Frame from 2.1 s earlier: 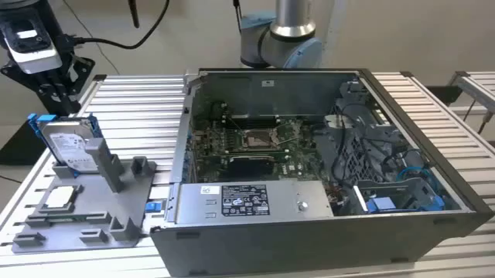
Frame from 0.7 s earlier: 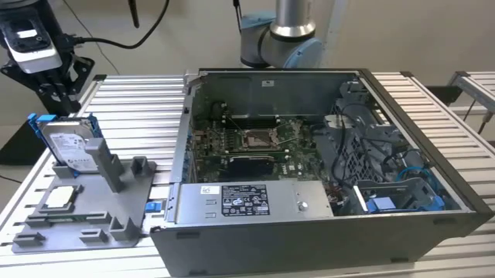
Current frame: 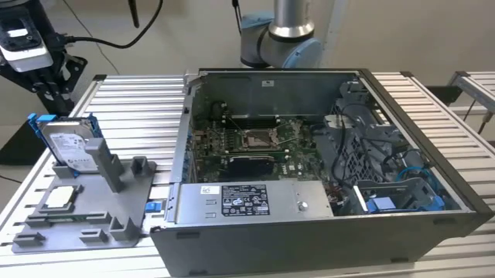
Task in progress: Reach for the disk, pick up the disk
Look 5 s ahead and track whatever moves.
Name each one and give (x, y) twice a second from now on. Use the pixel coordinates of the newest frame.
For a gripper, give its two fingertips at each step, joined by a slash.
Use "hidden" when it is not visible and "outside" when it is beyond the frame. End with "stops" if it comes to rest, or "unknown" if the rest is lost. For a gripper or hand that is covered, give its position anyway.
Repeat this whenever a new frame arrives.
gripper: (76, 116)/(76, 116) (65, 115)/(65, 115) (53, 114)/(53, 114) (48, 112)/(48, 112) stops

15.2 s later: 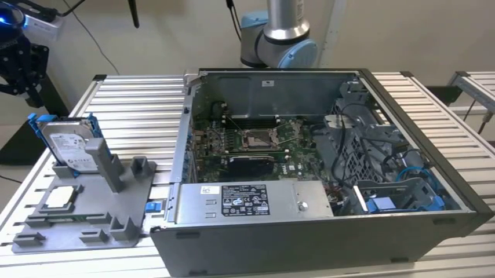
gripper: (44, 113)/(44, 113) (44, 113)/(44, 113) (44, 113)/(44, 113) (44, 113)/(44, 113) (46, 114)/(46, 114) (46, 114)/(46, 114) (46, 115)/(46, 115) (52, 96)/(35, 127) (54, 99)/(37, 130) (56, 103)/(39, 134) (57, 106)/(42, 137)

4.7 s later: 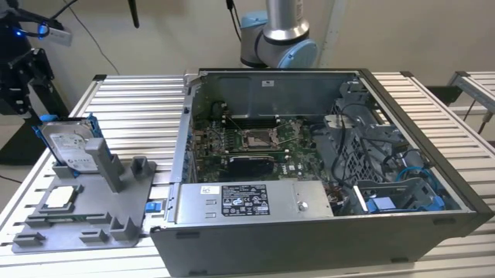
gripper: (56, 104)/(40, 135) (58, 108)/(43, 139) (60, 111)/(45, 142) (62, 114)/(48, 145) (62, 115)/(48, 146) (63, 115)/(49, 146) (64, 117)/(50, 148) (66, 120)/(52, 151) (68, 123)/(55, 154) (69, 126)/(57, 157) (71, 129)/(58, 160)

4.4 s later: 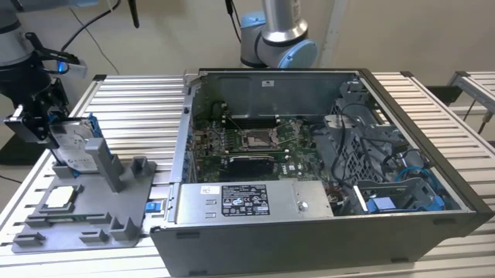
gripper: (69, 126)/(56, 157) (71, 128)/(58, 159) (71, 130)/(59, 161) (71, 130)/(59, 161) (68, 149)/(68, 149) stops

